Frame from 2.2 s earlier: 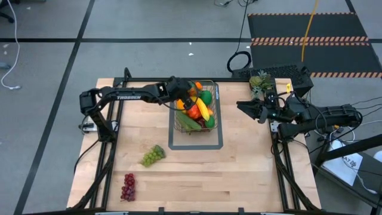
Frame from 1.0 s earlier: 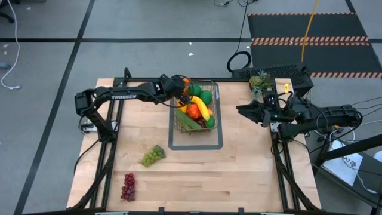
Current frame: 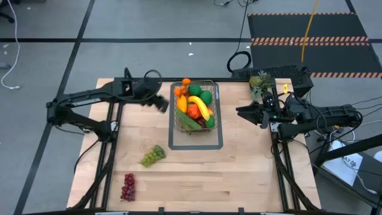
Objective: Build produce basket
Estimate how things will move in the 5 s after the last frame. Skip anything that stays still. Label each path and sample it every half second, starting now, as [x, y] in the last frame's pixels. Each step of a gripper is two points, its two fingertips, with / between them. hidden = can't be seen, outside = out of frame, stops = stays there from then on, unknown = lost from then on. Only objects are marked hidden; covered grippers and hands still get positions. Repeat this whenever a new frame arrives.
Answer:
red grape bunch: [128, 188] [128, 188] [128, 188] [128, 188] [128, 188] [128, 188] [128, 188] [129, 188] [129, 188] [136, 187] [157, 175]
robot's left gripper: [163, 97]/[168, 100] [149, 134]/[152, 139] [136, 154]/[142, 162] [126, 175]/[131, 179] [129, 196]/[134, 199] [129, 190]/[133, 192] [128, 188]/[132, 189] [129, 191]/[133, 193] [132, 190]/[134, 191] [142, 194]/[142, 194] [161, 176]/[161, 176]
robot's right gripper: [238, 113]/[236, 109] [237, 106]/[237, 104] [233, 105]/[233, 106] [225, 109]/[226, 110] [228, 114]/[228, 113] [232, 118]/[231, 115] [234, 120]/[233, 117] stops

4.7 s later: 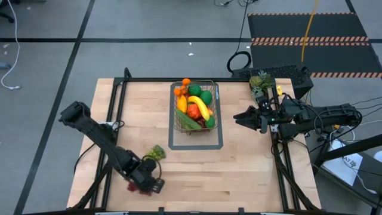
red grape bunch: [140, 186] [168, 167] [183, 152] [184, 120] [192, 113] [191, 113] [190, 113] [197, 105] [228, 82] [281, 52] [317, 56]
robot's left gripper: [151, 189]/[151, 189] [167, 165]/[167, 165] [183, 139]/[183, 139] [188, 113]/[188, 113] [194, 105]/[194, 105] [195, 103]/[195, 103] [195, 102]/[195, 103] [186, 93]/[186, 100] [166, 78]/[168, 85] [171, 76]/[174, 81] [175, 77]/[179, 81]
robot's right gripper: [236, 121]/[234, 117] [238, 118]/[234, 114] [226, 124]/[222, 115] [205, 129]/[204, 120] [196, 117]/[198, 109] [190, 114]/[192, 107] [189, 108]/[189, 108] [196, 101]/[196, 101] [227, 75]/[227, 75] [309, 39]/[309, 39] [343, 31]/[343, 31]

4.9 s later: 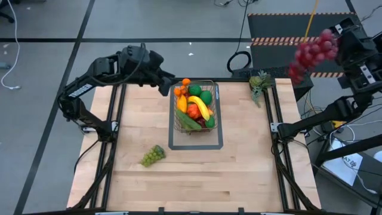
red grape bunch: [313, 55] [330, 59] [316, 65] [280, 77] [257, 93] [248, 110] [252, 114] [252, 111] [243, 97] [229, 87] [216, 93]
robot's left gripper: [175, 77]/[179, 81] [182, 80]/[187, 83] [187, 83]/[192, 86] [187, 84]/[193, 87] [187, 84]/[192, 87] [187, 83]/[192, 86] [187, 83]/[192, 86] [186, 84]/[191, 87] [177, 90]/[182, 95] [153, 93]/[158, 99] [146, 91]/[150, 97]
robot's right gripper: [341, 32]/[341, 32] [359, 31]/[359, 31] [346, 39]/[346, 39] [291, 68]/[291, 68] [264, 92]/[264, 92] [259, 108]/[259, 108] [261, 111]/[261, 111] [259, 98]/[259, 98] [247, 83]/[247, 83] [230, 78]/[230, 78] [217, 82]/[217, 82]

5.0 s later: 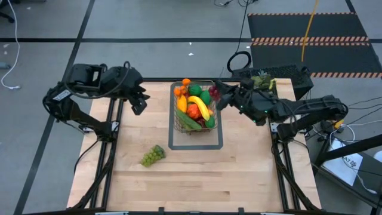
red grape bunch: [216, 93] [215, 95] [213, 97] [212, 99] [210, 99] [208, 100] [207, 100] stops
robot's left gripper: [146, 91]/[150, 97] [147, 90]/[151, 96] [146, 88]/[151, 94] [145, 83]/[150, 89] [145, 83]/[149, 88] [145, 83]/[150, 89] [146, 86]/[150, 91] [147, 93]/[151, 99] [150, 110]/[153, 117] [153, 130]/[156, 137] [162, 144]/[165, 151]
robot's right gripper: [217, 82]/[217, 82] [211, 86]/[211, 86] [212, 91]/[212, 91] [210, 91]/[210, 91] [198, 92]/[198, 92] [196, 85]/[199, 84] [193, 87]/[199, 85] [200, 78]/[205, 75] [212, 79]/[215, 75] [222, 95]/[224, 89] [226, 106]/[225, 99]

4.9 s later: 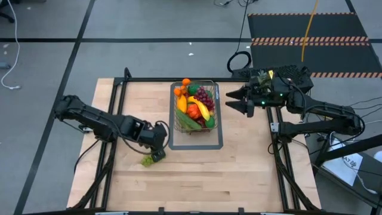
green grape bunch: [153, 156] [153, 156] [153, 156] [153, 156] [153, 156] [153, 156] [153, 155] [161, 149] [176, 139] [181, 114] [181, 94]
robot's left gripper: [160, 142]/[163, 148] [157, 144]/[160, 154] [162, 144]/[162, 151] [164, 147]/[164, 153] [164, 148]/[165, 154] [163, 151]/[164, 154] [162, 152]/[162, 152] [170, 143]/[170, 143] [184, 133]/[184, 133] [188, 101]/[188, 101] [187, 77]/[187, 77]
robot's right gripper: [226, 102]/[226, 95] [230, 114]/[227, 107] stops

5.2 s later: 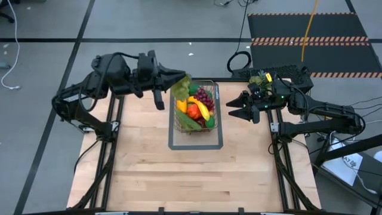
green grape bunch: [181, 88] [180, 92] [180, 91] [179, 93] [180, 92] [179, 91] [183, 103] [188, 117] stops
robot's left gripper: [185, 73]/[186, 74] [187, 88]/[187, 89] [186, 86]/[186, 87] [186, 81]/[186, 83] [184, 76]/[184, 77] [181, 74]/[181, 74] [184, 80]/[184, 80] [202, 103]/[203, 103] [204, 110]/[204, 110] [203, 106]/[203, 107] [199, 106]/[200, 107]

